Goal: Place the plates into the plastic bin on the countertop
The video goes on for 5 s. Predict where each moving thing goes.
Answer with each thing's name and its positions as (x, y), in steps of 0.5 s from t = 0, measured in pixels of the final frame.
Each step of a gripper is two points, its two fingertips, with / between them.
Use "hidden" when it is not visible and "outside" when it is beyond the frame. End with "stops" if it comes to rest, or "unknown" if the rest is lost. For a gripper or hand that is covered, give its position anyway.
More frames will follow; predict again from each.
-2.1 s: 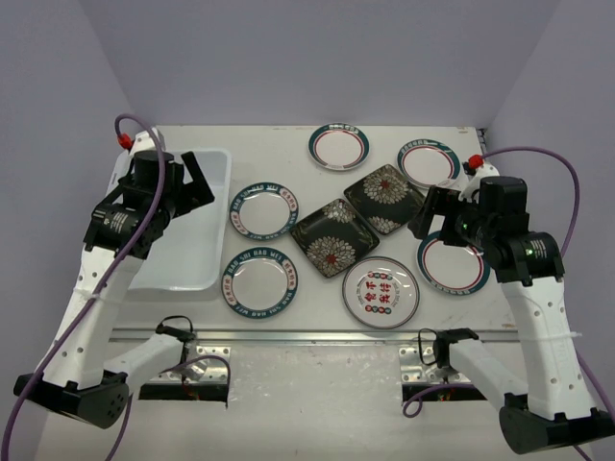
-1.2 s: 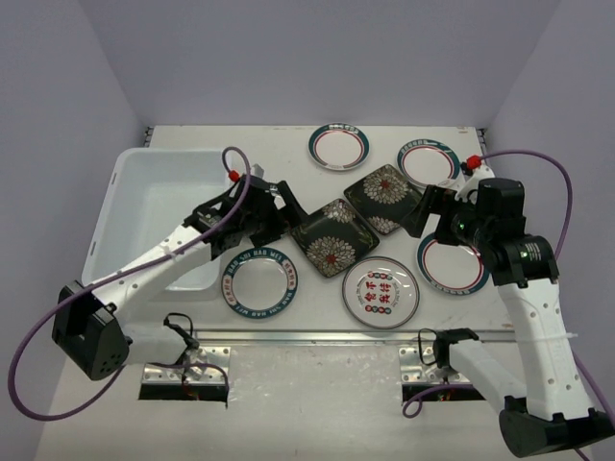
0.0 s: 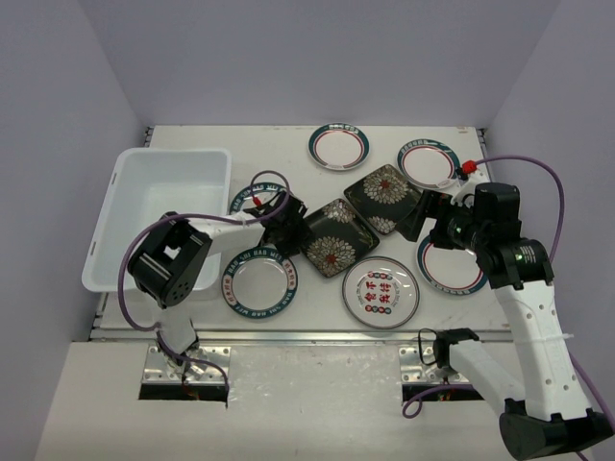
black square floral plate: (334, 238) (334, 238) (333, 237) (327, 222) (311, 202) (251, 204) (191, 205) (184, 206) stops
robot's left gripper: (301, 250)/(313, 241) (306, 249)/(310, 246) (304, 247)/(304, 247) (302, 238)/(303, 237) (274, 187)/(274, 187) (146, 187)/(147, 187) (164, 219)/(164, 219) (165, 215)/(167, 203) (164, 214)/(171, 182) (168, 163)/(183, 132) (207, 198)/(231, 177)
robot's right gripper: (398, 225)/(428, 231) (397, 226)/(428, 232) (397, 226)/(427, 233) (397, 226)/(427, 233) (397, 223)/(427, 230) (391, 218)/(420, 226) (384, 215)/(412, 223) (379, 215)/(407, 223) (378, 216)/(405, 224) (382, 223)/(412, 233) (387, 218)/(410, 238)

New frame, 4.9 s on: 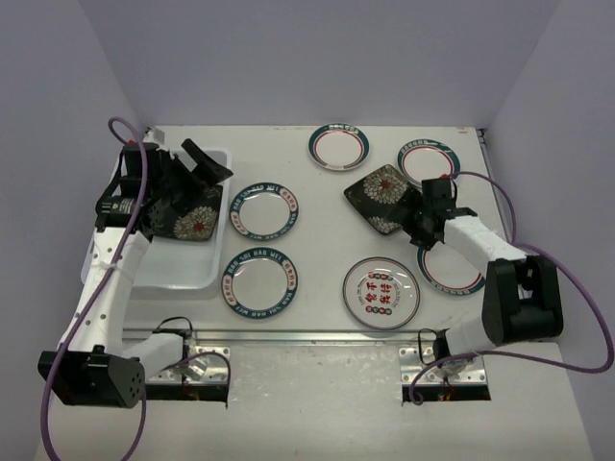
black square floral plate: (385, 199) (385, 199) (384, 199) (376, 200) (324, 200) (315, 203) (317, 197) (297, 175) (193, 168) (172, 193) (184, 204)
robot's left gripper: (208, 194)/(231, 173) (197, 217)/(226, 199) (197, 218)/(226, 201) (216, 208)/(242, 192) (267, 190)/(290, 184) (285, 186)/(285, 186) (289, 185)/(289, 185) (253, 162)/(253, 162) (149, 184)/(149, 183) (143, 209)/(143, 209) (155, 221)/(156, 206)
robot's right gripper: (386, 219)/(410, 239) (390, 207)/(404, 227) (398, 221)/(398, 221) (392, 216)/(392, 216) (355, 206)/(355, 206) (350, 212)/(350, 212) (347, 202)/(351, 210) (364, 182)/(372, 199) (371, 182)/(384, 201) (370, 187)/(382, 207) (369, 187)/(381, 207)

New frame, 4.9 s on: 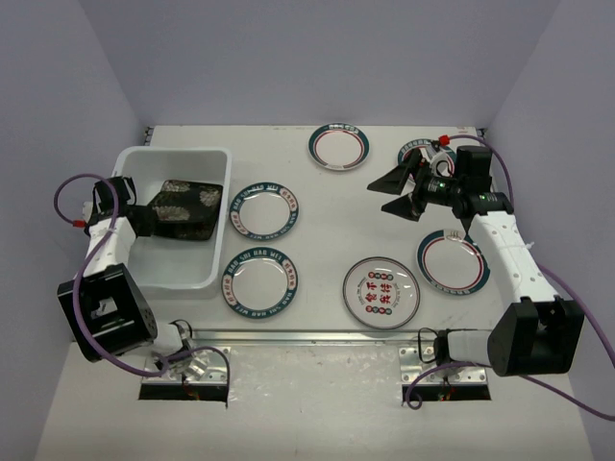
round plate with lettered teal rim: (259, 282) (259, 282) (259, 282) (259, 282) (260, 283) (290, 239) (286, 214) (203, 181) (177, 198) (182, 211) (184, 213)
robot's left gripper: (155, 219)/(155, 219) (161, 237)/(164, 205) (158, 227)/(168, 196) (156, 187)/(172, 155) (200, 207)/(221, 185) (225, 206)/(248, 193) (258, 201)/(259, 201) (188, 176)/(188, 176) (151, 210)/(151, 209) (157, 231)/(166, 200) (160, 238)/(174, 208)
robot's right gripper: (369, 187)/(381, 207) (347, 207)/(362, 223) (296, 264)/(321, 267) (291, 282)/(314, 281) (289, 283)/(289, 283) (322, 248)/(322, 248) (318, 218)/(318, 218) (327, 201)/(346, 214) (336, 225)/(358, 236) (330, 231)/(350, 241) (303, 233)/(325, 246)

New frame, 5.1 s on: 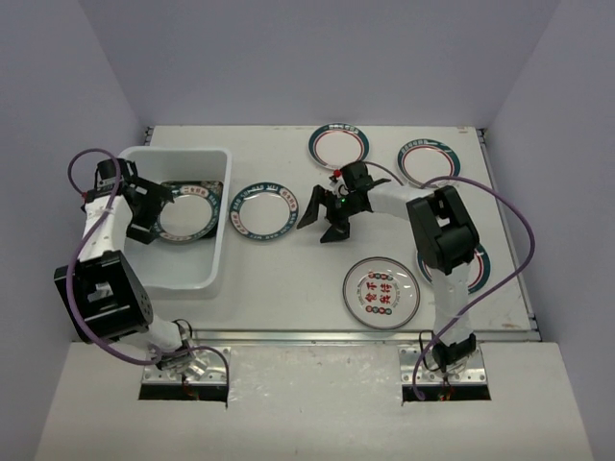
round plate with lettered teal rim: (263, 211) (263, 211) (299, 208) (303, 196) (280, 195) (160, 183) (184, 210) stops
robot's left gripper: (158, 233)/(173, 203) (201, 203)/(223, 180) (219, 205)/(243, 188) (257, 200)/(266, 196) (254, 185)/(254, 185) (143, 205)/(143, 205) (155, 234)/(167, 205) (157, 220)/(179, 193) (302, 204)/(329, 198) (347, 278)/(366, 278) (357, 279)/(357, 279)
robot's right gripper: (299, 227)/(320, 240) (286, 213)/(290, 216) (321, 211)/(321, 211) (334, 196)/(334, 196) (328, 190)/(341, 199) (364, 203)/(384, 217) (365, 215)/(386, 226) (368, 214)/(392, 225) (399, 195)/(426, 212) (403, 201)/(431, 216) (402, 204)/(429, 219)

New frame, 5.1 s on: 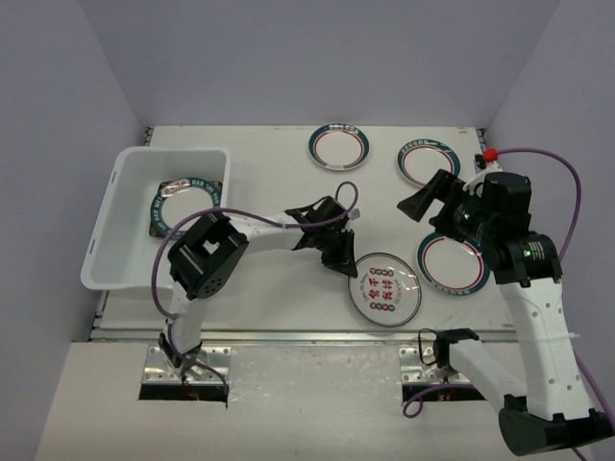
white plate with red characters: (384, 289) (170, 119) (165, 189) (185, 207) stops
teal-rimmed plate with red ring: (338, 147) (338, 147) (338, 147) (338, 147) (338, 147) (338, 147) (337, 151) (295, 168) (273, 183) (170, 188) (174, 205)
robot's left gripper: (356, 274)/(356, 274) (161, 144)/(161, 144) (149, 205)/(149, 205) (163, 218)/(180, 190) (177, 193)/(201, 170) (200, 222)/(222, 200) (188, 204)/(212, 182) (227, 192)/(248, 175) (254, 182)/(254, 182) (138, 196)/(138, 196) (147, 221)/(157, 192)
robot's right gripper: (401, 204)/(429, 219) (400, 187)/(429, 201) (396, 189)/(424, 201) (375, 198)/(399, 210) (346, 184)/(361, 207) (351, 153)/(353, 172) (355, 169)/(355, 169) (327, 172)/(327, 172) (308, 187)/(320, 198) (353, 207)/(373, 223) (357, 213)/(379, 228)

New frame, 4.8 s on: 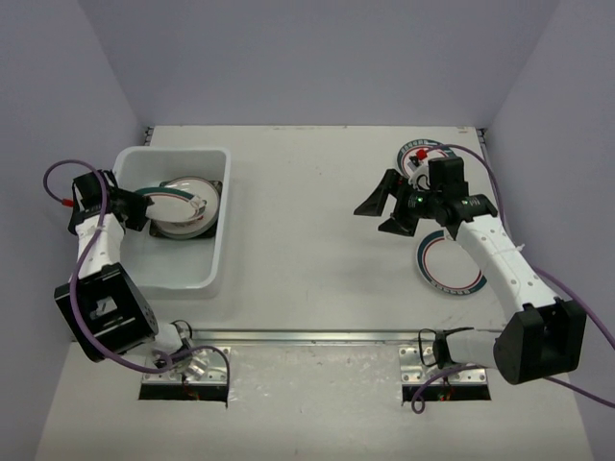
teal-rimmed plate with red ring: (169, 205) (184, 206) stops
teal-rimmed plate with red ring: (429, 164) (429, 164) (429, 164) (428, 164) (427, 165) (366, 159) (302, 167) (266, 185) (208, 199) (185, 206) (185, 206)
robot's left gripper: (148, 213)/(152, 203) (163, 231)/(179, 202) (161, 218)/(181, 191) (215, 216)/(240, 199) (209, 218)/(238, 202) (223, 203)/(250, 189) (258, 190)/(269, 187) (235, 183)/(235, 183) (156, 217)/(156, 217) (162, 240)/(177, 211) (176, 213)/(200, 189)
robot's right gripper: (356, 212)/(377, 227) (368, 204)/(393, 221) (387, 187)/(411, 209) (427, 172)/(435, 200) (425, 185)/(425, 189) (397, 185)/(397, 185) (322, 183)/(322, 183) (318, 186)/(338, 195) (350, 215)/(372, 230) (378, 222)/(408, 233) (403, 238)/(438, 245)

